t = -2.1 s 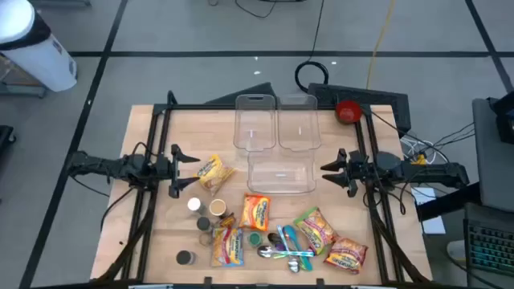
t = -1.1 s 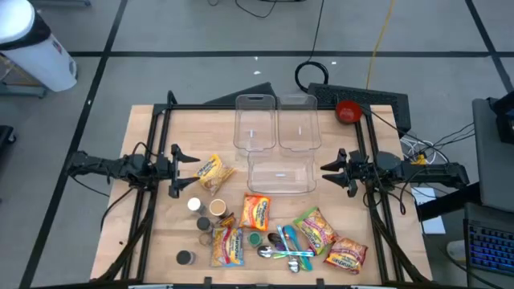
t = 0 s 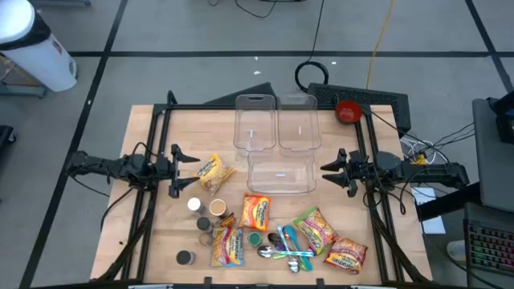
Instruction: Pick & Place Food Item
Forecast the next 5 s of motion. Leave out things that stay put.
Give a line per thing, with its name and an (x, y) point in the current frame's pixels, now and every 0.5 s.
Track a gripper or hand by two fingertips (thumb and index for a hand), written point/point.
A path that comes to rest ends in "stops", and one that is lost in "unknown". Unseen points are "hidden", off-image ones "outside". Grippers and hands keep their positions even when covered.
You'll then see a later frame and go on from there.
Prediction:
red ramen packet: (346, 254) (346, 254) (346, 254) (346, 254) (346, 254) (346, 254) (346, 254) (347, 253) (347, 253) (327, 240) (297, 211)
robot's right gripper: (321, 178)/(319, 171) (321, 178)/(319, 171) (325, 169)/(322, 163) (333, 175)/(327, 169) (349, 244)/(334, 229) (339, 253)/(336, 237) (347, 248)/(348, 235) (349, 244)/(349, 238) (352, 243)/(352, 242) (338, 241)/(338, 241) (302, 202)/(302, 202)

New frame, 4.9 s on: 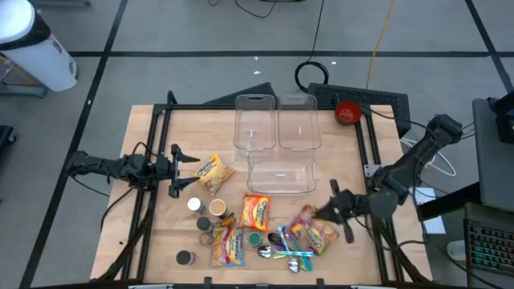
red ramen packet: (302, 222) (277, 166) (275, 152) (269, 151) (269, 151) (265, 147) (264, 139) (264, 139) (263, 137) (256, 129) (249, 112)
robot's left gripper: (201, 161)/(200, 178) (201, 161)/(200, 178) (201, 161)/(200, 178) (198, 157)/(198, 175) (189, 141)/(190, 156) (198, 135)/(202, 149) (237, 129)/(247, 145) (249, 127)/(260, 141) (254, 130)/(259, 138) (251, 126)/(252, 126) (243, 102)/(244, 103)
robot's right gripper: (309, 213)/(309, 212) (288, 162)/(289, 161) (287, 148)/(287, 148) (279, 149)/(279, 148) (279, 147)/(279, 146) (277, 142)/(277, 142) (275, 136)/(276, 136) (275, 135)/(276, 135) (275, 135)/(276, 135) (275, 138)/(276, 135) (279, 143)/(282, 135)

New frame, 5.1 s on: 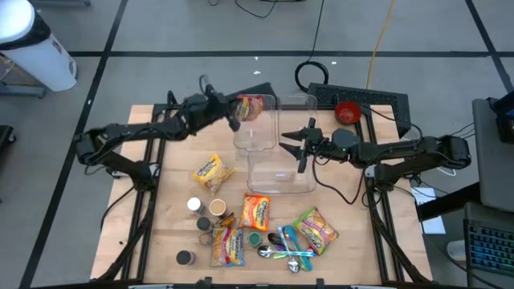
red ramen packet: (248, 108) (259, 109) (255, 109) (255, 109) (254, 110) stops
human hand: outside (226, 287)/(224, 280) (230, 281)/(234, 269) (226, 278)/(228, 260) outside outside outside outside outside outside outside
robot's left gripper: (242, 98)/(242, 98) (255, 101)/(255, 101) (255, 100)/(255, 100) (252, 94)/(253, 101) (239, 78)/(243, 91) (244, 90)/(251, 104) (238, 121)/(243, 134) (230, 129)/(235, 141) stops
robot's right gripper: (279, 143)/(282, 135) (279, 144)/(282, 136) (279, 144)/(281, 137) (279, 145)/(281, 137) (279, 145)/(282, 138) (282, 146)/(284, 139) (293, 164)/(293, 155) (309, 208)/(303, 197) (320, 220)/(319, 209) (316, 216)/(317, 208) (315, 214)/(317, 207)

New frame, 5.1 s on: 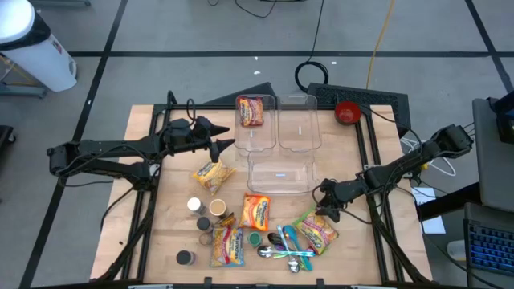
green ramen packet: (316, 230) (316, 231) (312, 224) (306, 206) (301, 186) (297, 165) (296, 159) (297, 161) (299, 163) (298, 162) (291, 156)
robot's left gripper: (230, 129)/(235, 139) (231, 127)/(236, 138) (231, 127)/(236, 138) (231, 124)/(236, 135) (231, 118)/(236, 129) (247, 123)/(251, 136) (278, 138)/(281, 154) (282, 144)/(285, 160) (284, 151)/(284, 162) (284, 155)/(284, 157) (277, 149)/(277, 149)
robot's right gripper: (315, 214)/(317, 207) (316, 213)/(316, 212) (314, 213)/(314, 213) (324, 208)/(324, 208) (312, 175)/(312, 175) (306, 155)/(306, 155) (304, 155)/(304, 155) (307, 158)/(307, 158) stops

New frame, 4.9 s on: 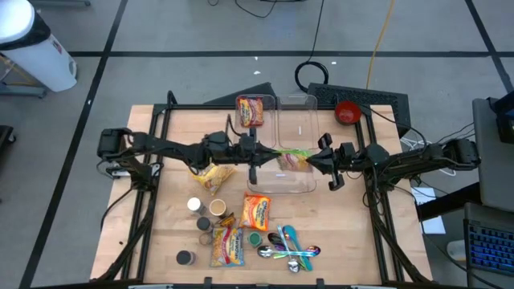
green ramen packet: (296, 161) (272, 135) (261, 120) (259, 110) (259, 109) (260, 111) (265, 113) (269, 113) stops
robot's left gripper: (281, 152)/(281, 152) (258, 125)/(258, 125) (249, 103)/(249, 104) (254, 105)/(254, 105) (256, 107)/(256, 107) (258, 110)/(258, 110) (266, 112)/(266, 112) (277, 110)/(277, 111) (276, 106)/(276, 106) (276, 107)/(276, 107) (277, 112)/(278, 113)

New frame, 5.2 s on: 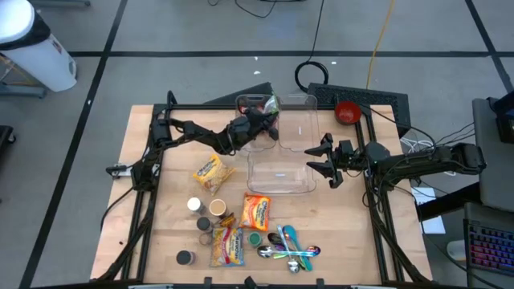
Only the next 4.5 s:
robot's left gripper: (277, 112)/(278, 113) (274, 107)/(279, 111) (264, 104)/(273, 111) (268, 129)/(272, 136) (265, 126)/(265, 126) (270, 132)/(270, 132) (268, 129)/(269, 129) (267, 125)/(267, 125) (266, 124)/(267, 124) (258, 126)/(261, 131)

